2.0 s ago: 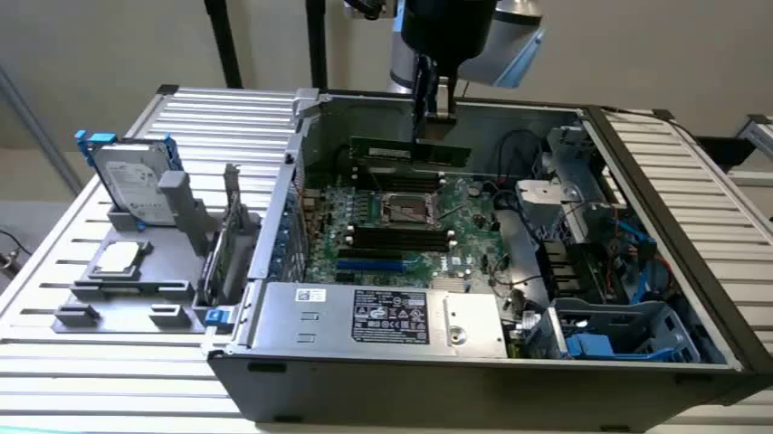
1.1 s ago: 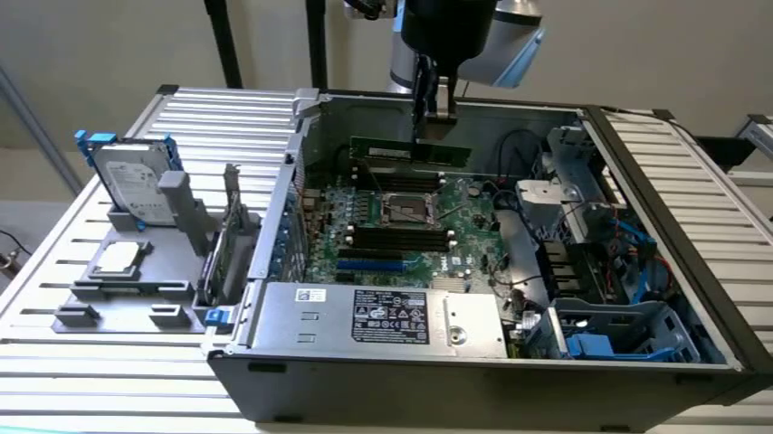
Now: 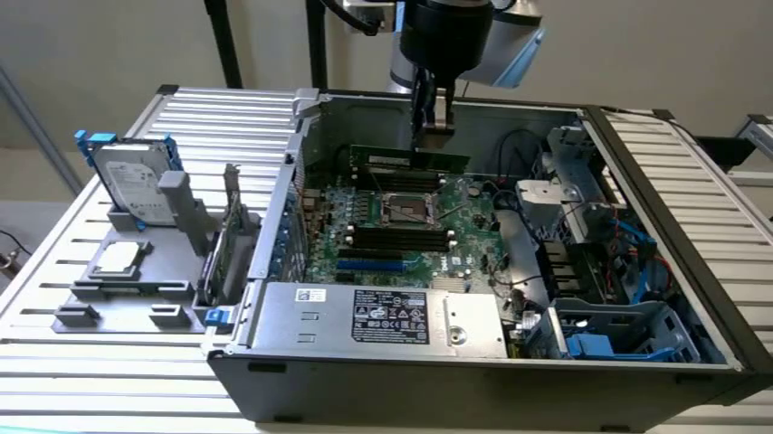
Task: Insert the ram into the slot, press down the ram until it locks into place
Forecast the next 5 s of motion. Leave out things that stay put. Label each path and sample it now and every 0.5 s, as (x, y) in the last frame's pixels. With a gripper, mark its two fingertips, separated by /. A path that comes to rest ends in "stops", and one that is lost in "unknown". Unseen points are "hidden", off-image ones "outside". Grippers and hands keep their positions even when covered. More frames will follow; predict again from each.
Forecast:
green RAM stick: (408, 159) (407, 165) (406, 172) (403, 178) (402, 183) (402, 188) (404, 192) (405, 196) (404, 200) (403, 205) (402, 209)
gripper: (416, 165)/(417, 167) (415, 171)/(415, 173) (412, 177)/(412, 179) (410, 183)/(410, 185) (410, 188)/(410, 190) (409, 194)/(409, 196) (410, 198)/(410, 200) (410, 202)/(411, 204) (410, 207)/(410, 209) (409, 211)/(409, 213) (408, 216)/(408, 218)

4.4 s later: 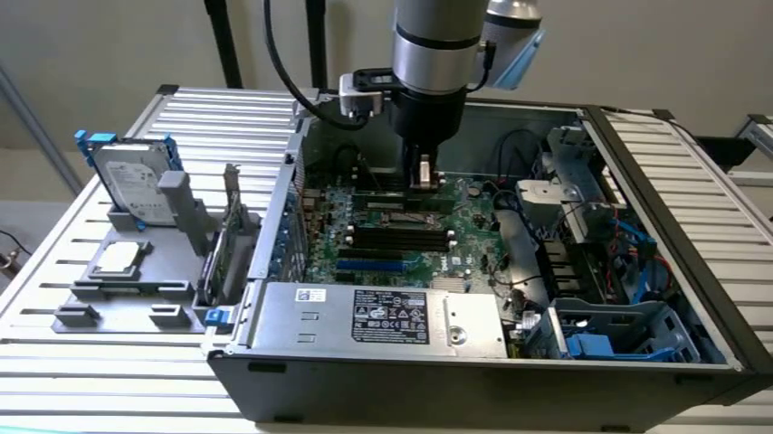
green RAM stick: (403, 204) (403, 208) (402, 213) (401, 218) (400, 223) (400, 225) stops
gripper: (409, 210)/(409, 212) (408, 215)/(408, 217) (407, 220)/(408, 222) (407, 225)/(407, 227) (407, 229)/(407, 231) (407, 231)/(408, 233) stops

